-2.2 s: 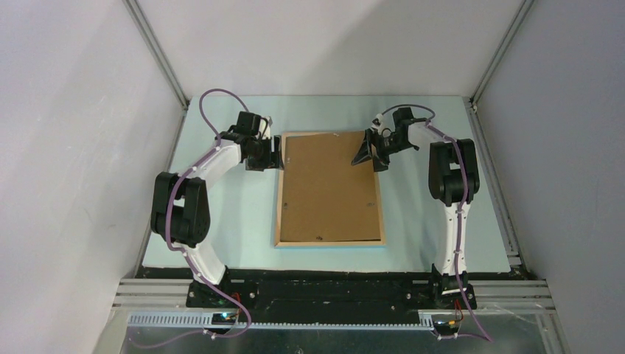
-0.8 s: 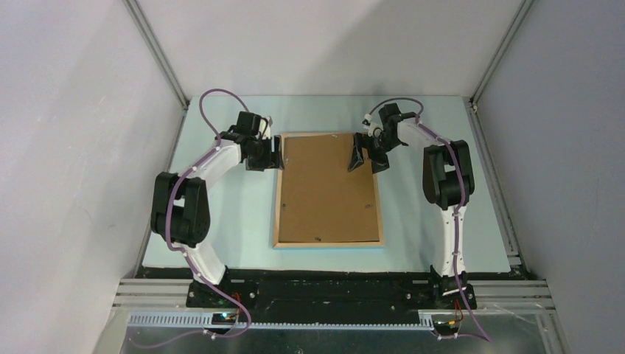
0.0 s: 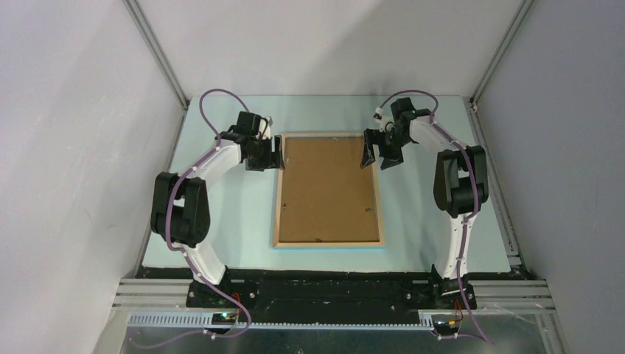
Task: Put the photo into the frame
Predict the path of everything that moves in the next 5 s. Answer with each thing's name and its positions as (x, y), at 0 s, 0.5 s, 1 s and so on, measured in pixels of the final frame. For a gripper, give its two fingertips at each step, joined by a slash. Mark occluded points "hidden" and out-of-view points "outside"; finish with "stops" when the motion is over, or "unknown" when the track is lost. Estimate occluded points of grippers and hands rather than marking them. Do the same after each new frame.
robot's left gripper: (264, 169)/(283, 168) (264, 169)/(285, 167) (267, 176)/(288, 174) (268, 173)/(289, 170) (270, 169)/(291, 167) (276, 167)/(295, 166) (278, 167)/(293, 167) (279, 166)/(291, 166) stops
robot's right gripper: (362, 167)/(380, 168) (367, 175)/(384, 175) (368, 175)/(380, 175) (371, 178)/(377, 178) (373, 179)/(377, 179) (377, 184)/(381, 184) stops

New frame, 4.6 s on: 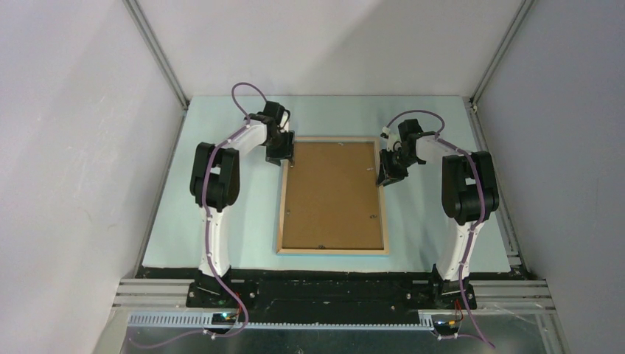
robot's left gripper: (280, 164)/(293, 163) (282, 163)/(292, 162) (285, 163)/(290, 163) (285, 166)/(288, 165) (281, 169)/(291, 168) (280, 169)/(294, 168) (278, 173)/(299, 173) (281, 193)/(301, 200) (287, 204)/(304, 212) stops

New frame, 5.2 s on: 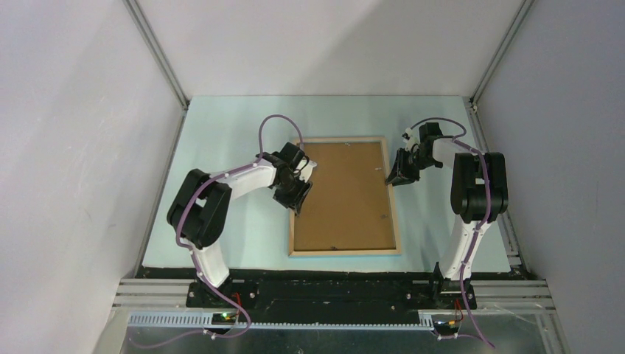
robot's left gripper: (290, 207)/(299, 212) (289, 206)/(299, 213) (285, 200)/(301, 212) (277, 173)/(296, 184) (284, 177)/(298, 183) (289, 181)/(298, 184) (295, 182)/(299, 183) stops
robot's right gripper: (388, 183)/(391, 184) (387, 183)/(391, 184) (387, 183)/(390, 184) (387, 183)/(390, 184) (388, 183)/(391, 184) (389, 183)/(392, 184) (388, 176)/(395, 179) (382, 175)/(393, 175) (383, 160)/(394, 160) (380, 164)/(392, 164) (379, 166)/(390, 166)

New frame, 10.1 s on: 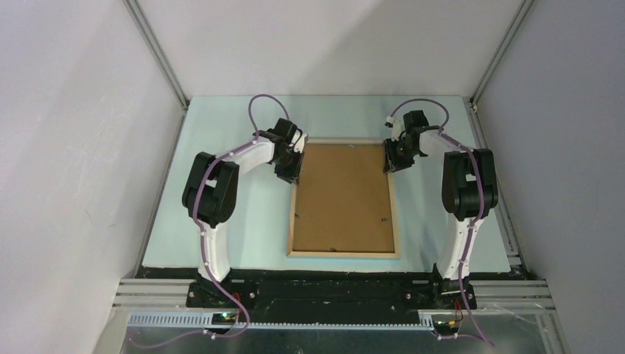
wooden picture frame: (343, 197) (343, 197) (343, 197) (339, 194) (332, 188) (326, 183) stops
brown backing board: (343, 197) (343, 197) (343, 197) (339, 194) (332, 188) (326, 183) stops
robot's left gripper: (293, 182)/(297, 183) (293, 182)/(297, 183) (293, 182)/(297, 183) (293, 182)/(297, 183) (289, 180)/(292, 180) (277, 174)/(281, 174) stops
robot's right gripper: (385, 172)/(390, 171) (384, 172)/(391, 171) (387, 177)/(397, 176) (388, 194)/(394, 193) (386, 184)/(388, 184) (377, 163)/(386, 163) (382, 176)/(395, 174) (376, 194)/(389, 192) (368, 195)/(382, 192) (364, 194)/(377, 190) (364, 195)/(376, 190)

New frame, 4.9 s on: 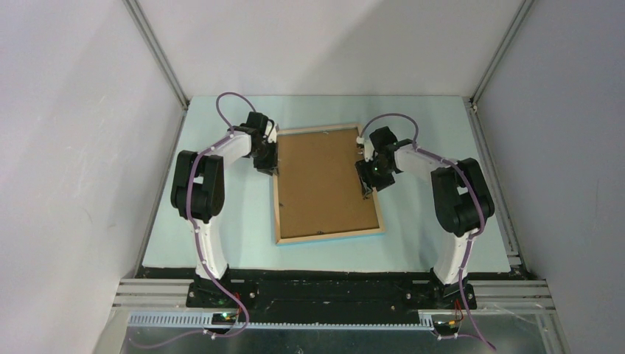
wooden picture frame: (324, 182) (324, 182) (324, 182) (324, 182) (325, 182) (325, 182) (326, 182) (327, 183) (330, 184) (335, 185) (344, 189)
brown backing board: (324, 182) (324, 182) (324, 182) (324, 182) (325, 182) (325, 182) (326, 182) (327, 183) (330, 184) (335, 185) (344, 189)
robot's left gripper: (275, 174)/(278, 174) (274, 174)/(278, 174) (274, 174)/(277, 174) (274, 174)/(277, 174) (274, 174)/(278, 174) (275, 174)/(278, 174) (276, 175)/(279, 174) (277, 176)/(281, 176) (278, 177)/(281, 177) (270, 177)/(288, 177) (261, 168)/(282, 172)
robot's right gripper: (364, 194)/(376, 190) (364, 195)/(375, 189) (365, 198)/(376, 192) (370, 201)/(378, 196) (374, 198)/(382, 194) (373, 196)/(384, 192) (370, 187)/(381, 184) (367, 178)/(376, 177) (371, 175)/(374, 174) (374, 172)/(378, 171) (378, 167)/(380, 165)

